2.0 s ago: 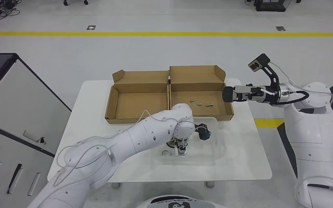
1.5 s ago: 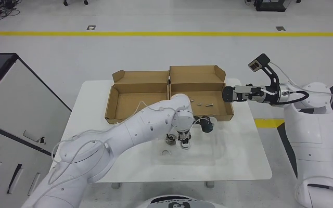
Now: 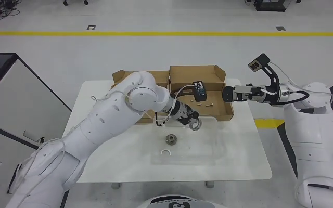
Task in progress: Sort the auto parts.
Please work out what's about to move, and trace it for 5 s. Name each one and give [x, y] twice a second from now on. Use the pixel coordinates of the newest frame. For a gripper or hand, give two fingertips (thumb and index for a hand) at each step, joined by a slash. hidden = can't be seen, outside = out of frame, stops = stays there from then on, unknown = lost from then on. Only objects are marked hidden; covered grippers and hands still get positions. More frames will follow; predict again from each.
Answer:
silver metal ring: [195, 124] [186, 109] [181, 106] [164, 120] [139, 99] [125, 85] [106, 84] [129, 83] [110, 73] [121, 70] [129, 71]
robot's left gripper: [195, 120]/[195, 121] [186, 105]/[186, 105] [189, 98]/[188, 99] [182, 115]/[181, 116] [150, 90]/[150, 90] [147, 78]/[147, 78] [113, 71]/[112, 71] [145, 74]/[145, 74] [112, 58]/[111, 58] [139, 61]/[139, 62] [131, 60]/[130, 60]

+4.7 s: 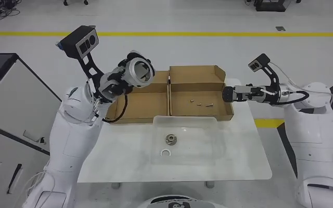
silver metal ring: [140, 72] [121, 70] [117, 70] [162, 76] [162, 81] [157, 81] [155, 86] [157, 94] [157, 96] [157, 100] [155, 101]
robot's left gripper: [149, 63]/[149, 64] [124, 58]/[123, 58] [123, 57]/[123, 57] [168, 71]/[168, 72] [161, 77]/[161, 77] [155, 77]/[156, 77] [153, 84]/[153, 84] [155, 93]/[155, 93] [155, 95]/[155, 95] [154, 99]/[155, 99] [152, 100]/[152, 100]

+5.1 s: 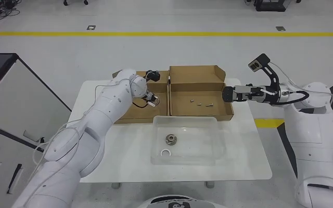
robot's left gripper: [152, 100]/[152, 100] [152, 103]/[152, 103] [151, 103]/[154, 105] [141, 95]/[161, 104] [145, 83]/[164, 94] [157, 82]/[175, 98] [158, 101]/[174, 125] [160, 104]/[175, 129] [171, 115]/[182, 143] [173, 122]/[181, 149] [168, 125]/[172, 149]

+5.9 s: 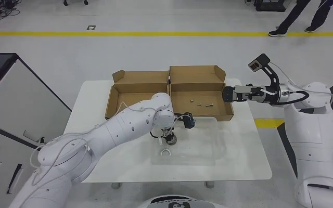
four-hole metal flange: [171, 140] [171, 140] [171, 140] [171, 140] [172, 138] [173, 136] [176, 134] [177, 133] [184, 123] [183, 112] [181, 102]
passerby's hand: outside outside [254, 7]/[258, 9] [211, 8]/[215, 10] [156, 13]/[160, 15] [98, 19]/[102, 21] [69, 22]/[73, 25] outside outside outside outside
robot's left gripper: [167, 128]/[170, 144] [169, 131]/[171, 144] [169, 131]/[171, 144] [169, 131]/[171, 144] [169, 135]/[170, 141] [171, 133]/[172, 137] [175, 130]/[176, 135] [176, 129]/[177, 134] [183, 122]/[185, 127] [180, 111]/[181, 115] [182, 99]/[180, 104]

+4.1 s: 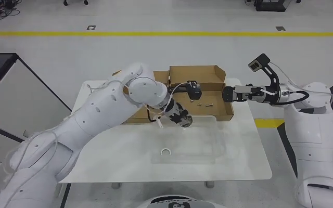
four-hole metal flange: [186, 121] [182, 110] [181, 100] [168, 100] [164, 95] [123, 75] [134, 76] [135, 77] [107, 71] [105, 70] [109, 71]
robot's left gripper: [183, 118]/[185, 122] [180, 108]/[181, 112] [182, 98]/[179, 104] [173, 96]/[166, 105] [169, 91]/[162, 100] [131, 74]/[117, 82] [142, 72]/[130, 80] [147, 81]/[136, 89] [88, 63]/[67, 74] [157, 79]/[149, 87] [122, 70]/[107, 80]

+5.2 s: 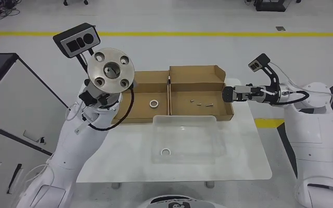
four-hole metal flange: [111, 71] [142, 70] [162, 72] [153, 81] [146, 86] [143, 87] [142, 91] [143, 97] [142, 100] [141, 102] [140, 103]
robot's left gripper: [123, 69]/[109, 78] [129, 67]/[116, 75] [167, 72]/[166, 77] [152, 80]/[155, 83] [144, 87]/[148, 89] [136, 86]/[141, 88] [138, 90]/[142, 91] [139, 98]/[143, 98] [139, 100]/[143, 100] [139, 102]/[143, 103] [137, 104]/[141, 104]

